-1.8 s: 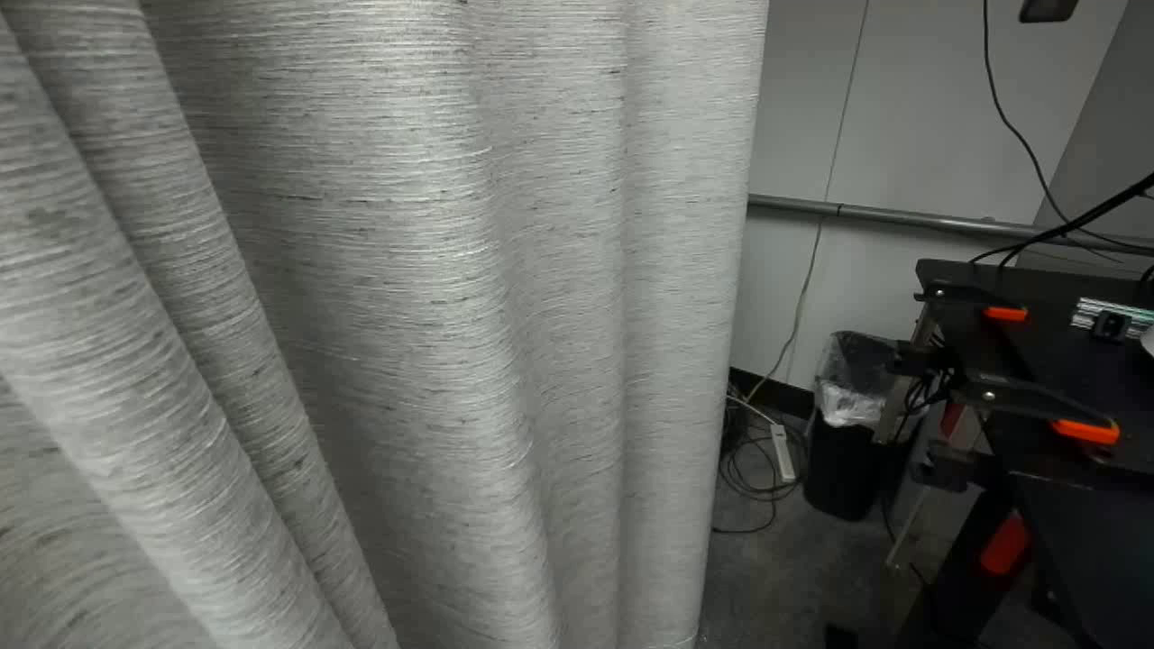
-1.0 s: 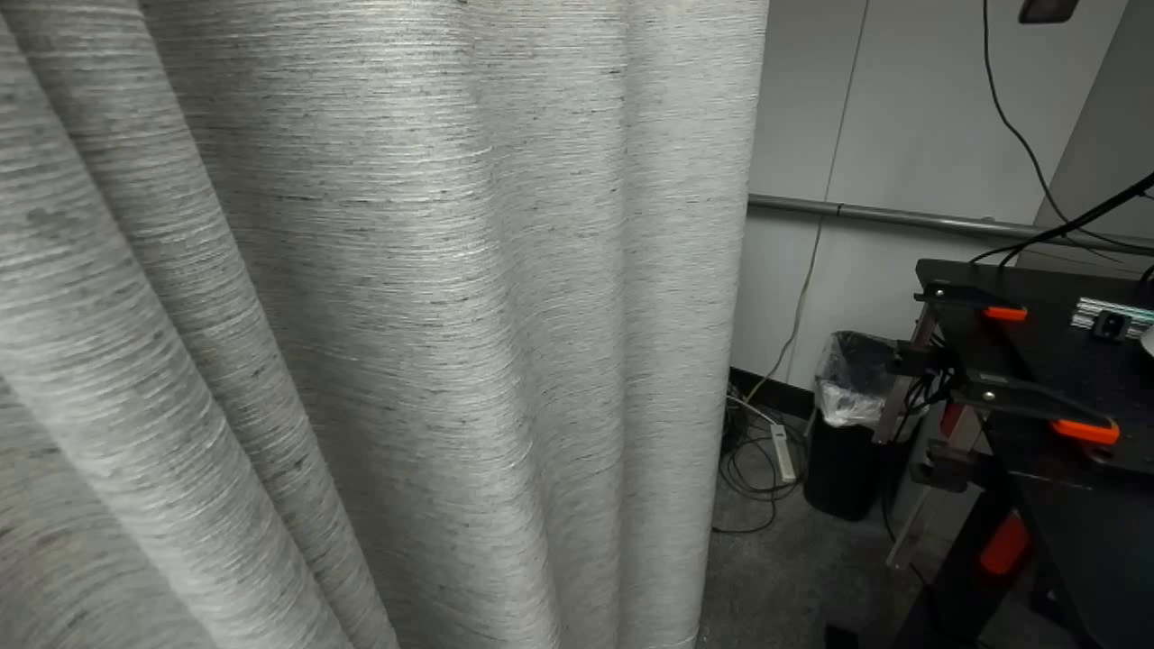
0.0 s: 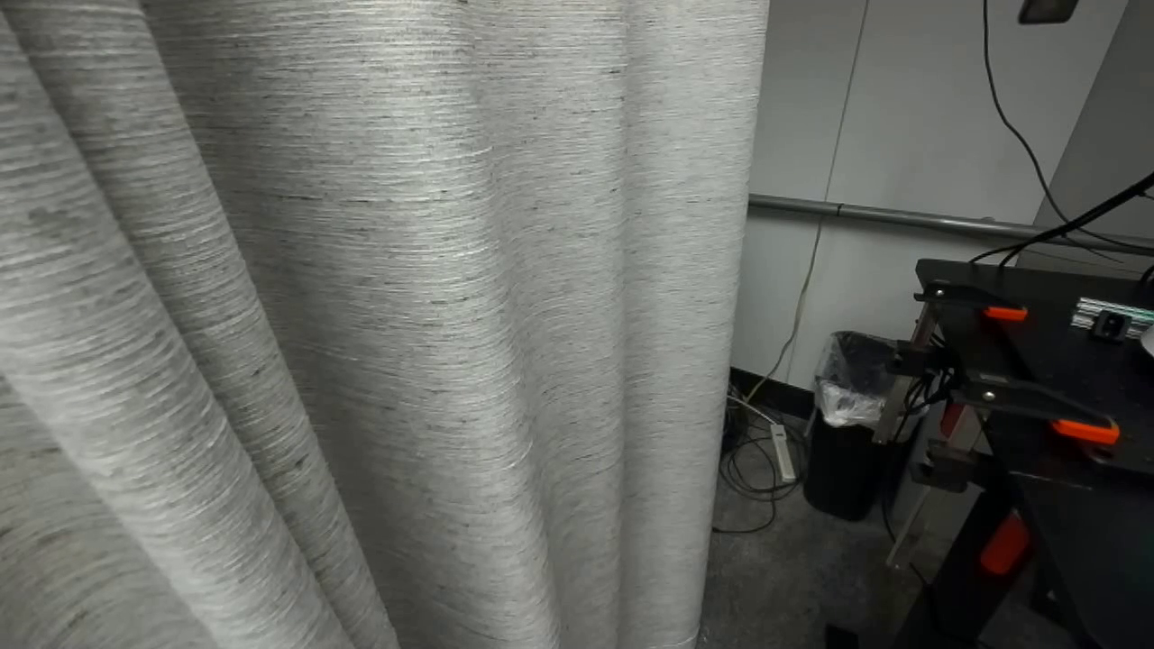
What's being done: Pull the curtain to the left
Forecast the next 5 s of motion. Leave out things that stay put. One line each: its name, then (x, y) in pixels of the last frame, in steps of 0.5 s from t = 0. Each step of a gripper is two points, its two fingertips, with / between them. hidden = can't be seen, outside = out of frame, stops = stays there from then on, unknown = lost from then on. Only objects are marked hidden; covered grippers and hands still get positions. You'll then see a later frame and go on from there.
black robot gripper: (1040, 22)/(1053, 18) (996, 30)/(1012, 26) (922, 25)/(958, 8) (874, 8)/(931, 0) outside (822, 23)/(902, 4) (786, 20)/(865, 2) (752, 7)/(830, 1) (731, 4)/(808, 0) (715, 11)/(791, 0) (705, 17)/(780, 3)

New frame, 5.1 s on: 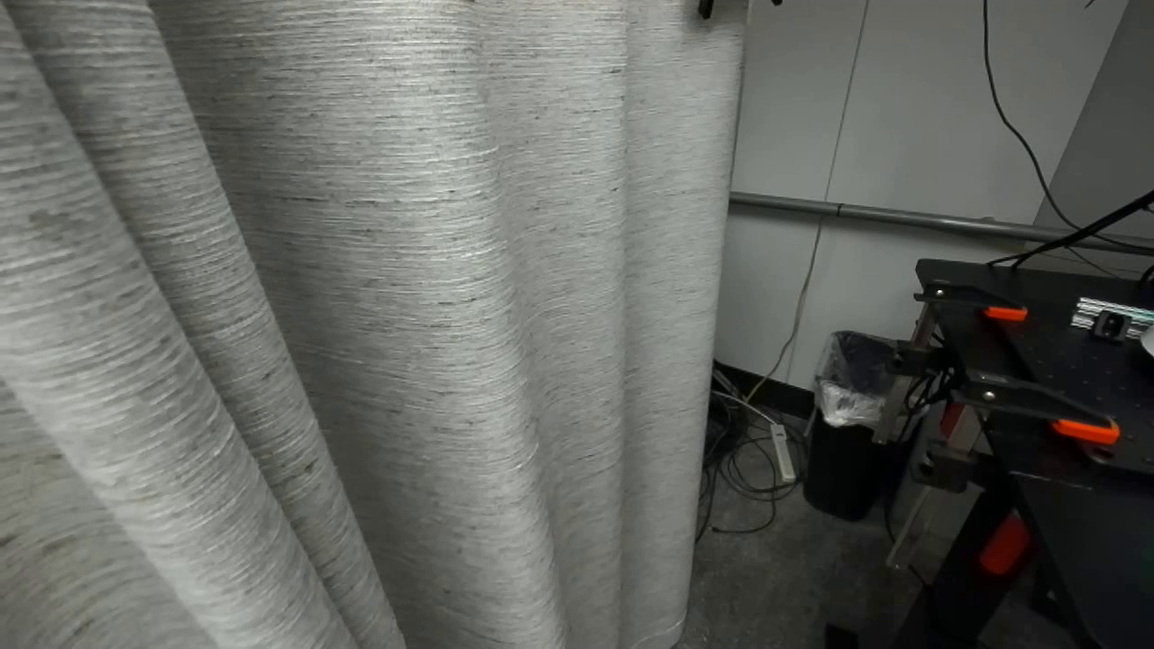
gray textured curtain: (359, 317) (357, 316) (357, 315) (355, 315) (348, 315) (340, 315) (326, 318) (308, 324) (284, 329) (243, 332) (215, 337)
black robot gripper: (703, 18)/(777, 4) (694, 21)/(750, 17) (678, 27)/(723, 20) (656, 42)/(696, 16) (656, 43)/(691, 13) (631, 43)/(666, 10) (578, 28)/(614, 4) (514, 4)/(550, 0) outside outside outside

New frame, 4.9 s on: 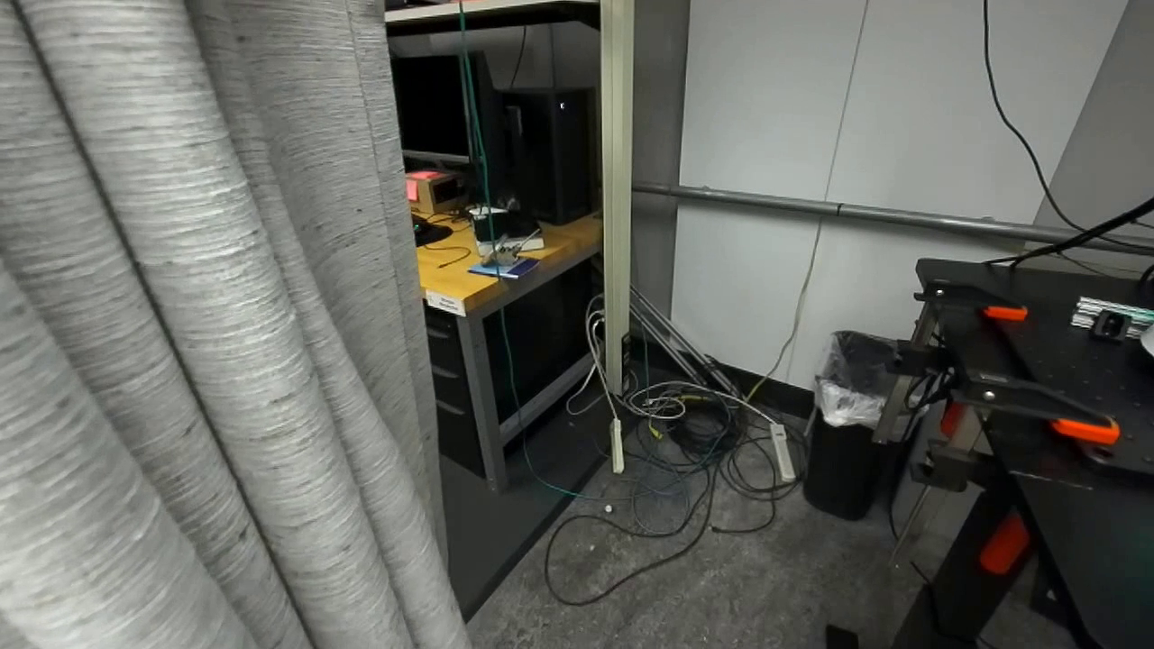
gray textured curtain: (213, 335) (220, 340) (195, 346) (184, 348) (214, 345) (251, 338) (276, 333) (284, 330) (293, 329) (311, 328) (323, 326)
black robot gripper: outside outside outside outside outside (272, 63)/(298, 130) (345, 78)/(354, 132) (482, 115)/(472, 151) (587, 141)/(572, 164) (630, 122)/(613, 122) (662, 103)/(644, 83)

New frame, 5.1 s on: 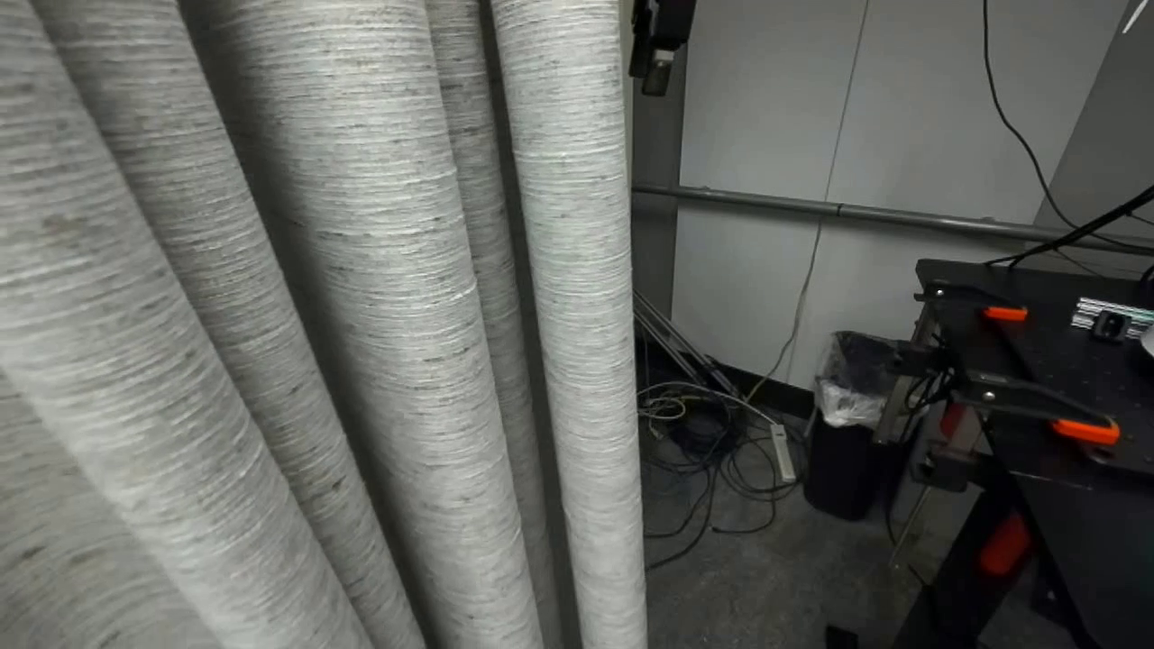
gray textured curtain: (317, 326) (317, 326) (305, 328) (290, 328) (297, 327) (312, 326) (305, 328) (287, 329) (281, 330) (286, 330) (291, 330)
black robot gripper: (653, 96)/(635, 77) (621, 57)/(609, 43) (615, 67)/(597, 50) (615, 69)/(597, 53) outside outside outside outside outside outside outside

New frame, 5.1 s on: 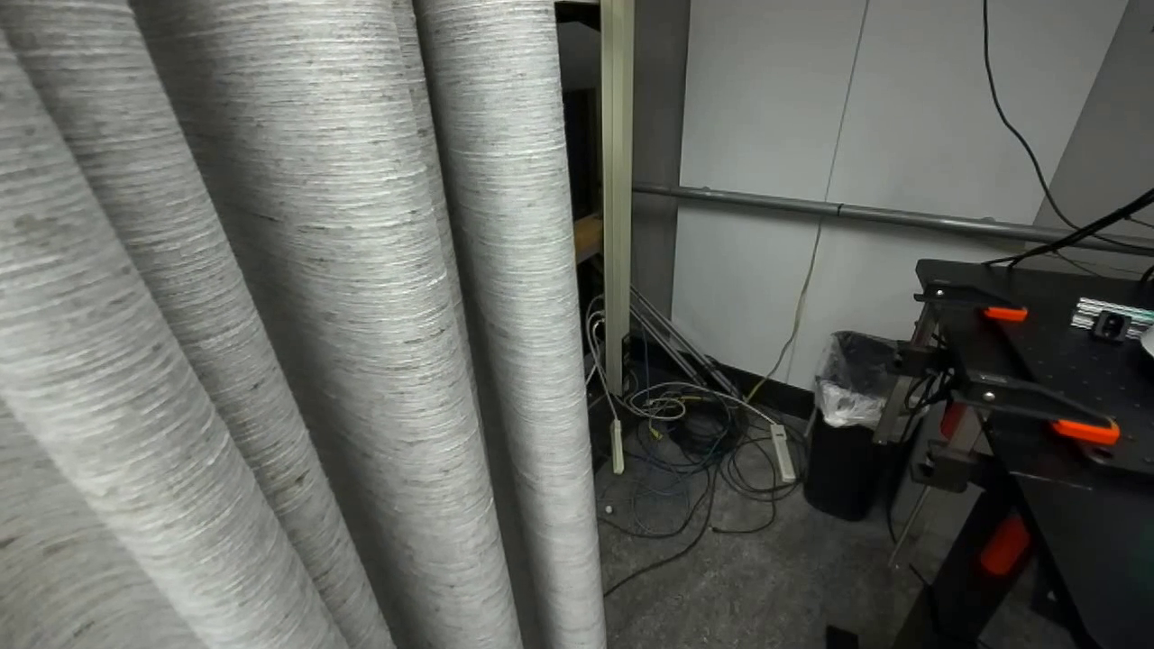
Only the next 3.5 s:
gray textured curtain: (292, 330) (255, 338) (155, 375) hidden hidden hidden hidden (54, 559)

